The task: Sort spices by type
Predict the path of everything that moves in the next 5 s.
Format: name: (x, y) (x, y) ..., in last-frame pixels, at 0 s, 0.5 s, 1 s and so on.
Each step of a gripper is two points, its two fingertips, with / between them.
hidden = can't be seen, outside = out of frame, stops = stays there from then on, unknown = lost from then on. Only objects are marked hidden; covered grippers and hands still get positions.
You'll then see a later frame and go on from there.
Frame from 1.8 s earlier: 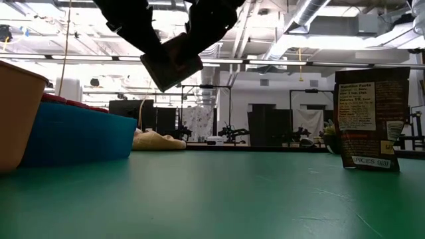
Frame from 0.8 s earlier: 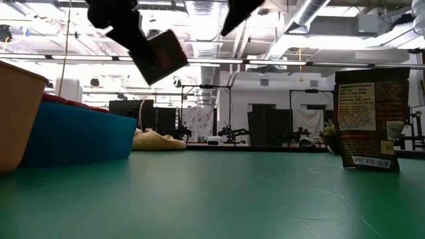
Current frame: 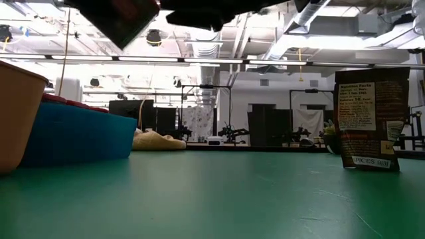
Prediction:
smoked paprika tin with red lid: (121, 15) (122, 37) (120, 50) (118, 63) (120, 50) (122, 38) (120, 29) (118, 43) (118, 61) (119, 72) (116, 66)
robot's left gripper: (123, 19)/(119, 15) (118, 43)/(119, 38) (115, 61)/(120, 56) (115, 69)/(119, 66) (116, 54)/(121, 51) (117, 43)/(124, 38) (117, 25)/(124, 21) (111, 53)/(118, 49) (110, 77)/(118, 72) (113, 82)/(120, 80) (115, 79)/(122, 77)
robot's right gripper: (162, 6)/(168, 22) (144, 33)/(155, 48) (142, 57)/(155, 70) (142, 58)/(153, 71) (146, 46)/(149, 59) (154, 32)/(150, 45) (155, 22)/(152, 34) (145, 68)/(141, 79) (138, 78)/(134, 89) (137, 75)/(133, 87) (132, 66)/(129, 74)

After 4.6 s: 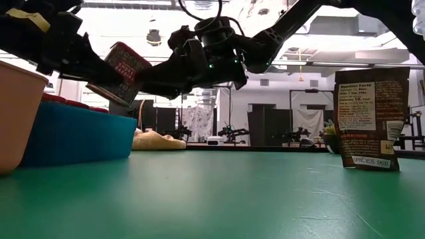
smoked paprika tin with red lid: (120, 74) (115, 64) (114, 77) (116, 88) (116, 90) (119, 84) (112, 86) (112, 89) (113, 95) (115, 96) (117, 97)
robot's left gripper: (114, 81)/(121, 80) (115, 72)/(123, 71) (120, 64)/(126, 55) (127, 76)/(133, 71) (126, 80)/(130, 76) (126, 71)/(132, 66) (114, 77)/(124, 72) (112, 80)/(122, 75) (110, 86)/(123, 80) (115, 86)/(127, 82) (112, 89)/(123, 85)
robot's right gripper: (136, 74)/(133, 85) (131, 64)/(128, 72) (128, 76)/(126, 81) (130, 88)/(129, 91) (130, 92)/(130, 94) (136, 94)/(138, 97) (132, 91)/(138, 92) (133, 94)/(141, 94) (138, 100)/(145, 99) (148, 114)/(153, 112) (140, 106)/(145, 105)

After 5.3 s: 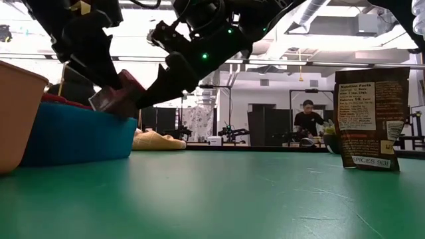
smoked paprika tin with red lid: (118, 97) (116, 97) (115, 100) (113, 99) (111, 96) (109, 93) stops
robot's left gripper: (111, 90)/(119, 88) (110, 90)/(114, 91) (108, 87)/(108, 87) (106, 84)/(105, 87) (101, 84)/(101, 90) (102, 84)/(103, 89) (102, 85)/(102, 89) (100, 87)/(100, 91) (99, 87)/(98, 91) (108, 82)/(100, 90) (105, 85)/(96, 92)
robot's right gripper: (137, 105)/(141, 104) (135, 105)/(140, 104) (135, 105)/(140, 105) (133, 103)/(138, 103) (128, 97)/(132, 98) (122, 91)/(127, 93) (116, 80)/(122, 85) (118, 80)/(125, 86) (117, 78)/(127, 87) (114, 73)/(126, 87) (111, 68)/(124, 85)

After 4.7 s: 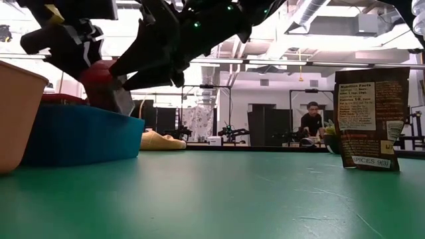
smoked paprika tin with red lid: (107, 90) (108, 91) (118, 102) (122, 108) (122, 108) (122, 108) (122, 108) (119, 100) (118, 97) (112, 98) (115, 102)
blue plastic bin: (80, 135) (80, 135) (81, 136) (88, 136) (88, 136) (89, 136) (89, 136) (84, 136) (82, 136) (81, 136) (77, 136)
robot's left gripper: (109, 82)/(101, 90) (106, 85)/(95, 92) (105, 88)/(94, 93) (113, 85)/(99, 91) (123, 79)/(106, 91) (126, 81)/(103, 95) (133, 89)/(112, 104) (132, 71)/(118, 81) (124, 80)/(111, 86) (119, 87)/(106, 89) (123, 88)/(112, 84)
robot's right gripper: (113, 72)/(125, 87) (112, 68)/(125, 86) (125, 80)/(140, 97) (128, 85)/(145, 99) (130, 89)/(146, 101) (134, 95)/(146, 105) (121, 84)/(131, 97) (115, 72)/(127, 94) (111, 61)/(123, 84) (111, 59)/(123, 82) (109, 41)/(120, 69)

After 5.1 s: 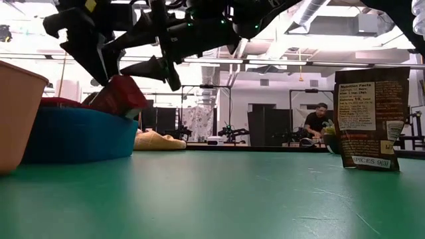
smoked paprika tin with red lid: (116, 103) (116, 102) (116, 103) (116, 104) (116, 103) (116, 103) (115, 100) (118, 95) (122, 90) (125, 92) (127, 84)
robot's left gripper: (121, 89)/(109, 86) (122, 88)/(109, 87) (122, 88)/(111, 87) (125, 87)/(115, 86) (124, 87)/(115, 86) (124, 88)/(114, 86) (124, 88)/(114, 86) (121, 86)/(108, 81) (127, 87)/(118, 85) (122, 100)/(116, 100) (121, 87)/(118, 86)
robot's right gripper: (110, 44)/(121, 70) (124, 60)/(134, 78) (126, 77)/(138, 84) (127, 82)/(141, 86) (123, 83)/(142, 86) (122, 102)/(139, 105) (132, 107)/(142, 107) (137, 95)/(142, 92) (142, 91)/(146, 89) (141, 90)/(145, 90) (144, 69)/(149, 72)

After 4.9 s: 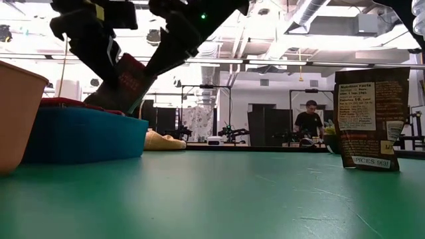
smoked paprika tin with red lid: (127, 84) (127, 83) (127, 83) (126, 84) (124, 86) (122, 88) (117, 88) (118, 90) (119, 92) (121, 93) (122, 95)
robot's left gripper: (122, 90)/(118, 89) (111, 92)/(108, 93) (118, 88)/(117, 87) (123, 89)/(125, 87) (120, 92)/(123, 87) (118, 95)/(121, 90) (114, 100)/(119, 92) (121, 98)/(128, 89) (129, 96)/(138, 87) (126, 98)/(133, 85) (120, 102)/(124, 94)
robot's right gripper: (143, 71)/(148, 74) (145, 73)/(149, 78) (146, 74)/(150, 79) (147, 69)/(149, 75) (149, 74)/(150, 78) (139, 89)/(141, 92) (133, 88)/(135, 91) (136, 88)/(138, 92) (139, 89)/(142, 94) (143, 94)/(147, 97) (134, 92)/(136, 95)

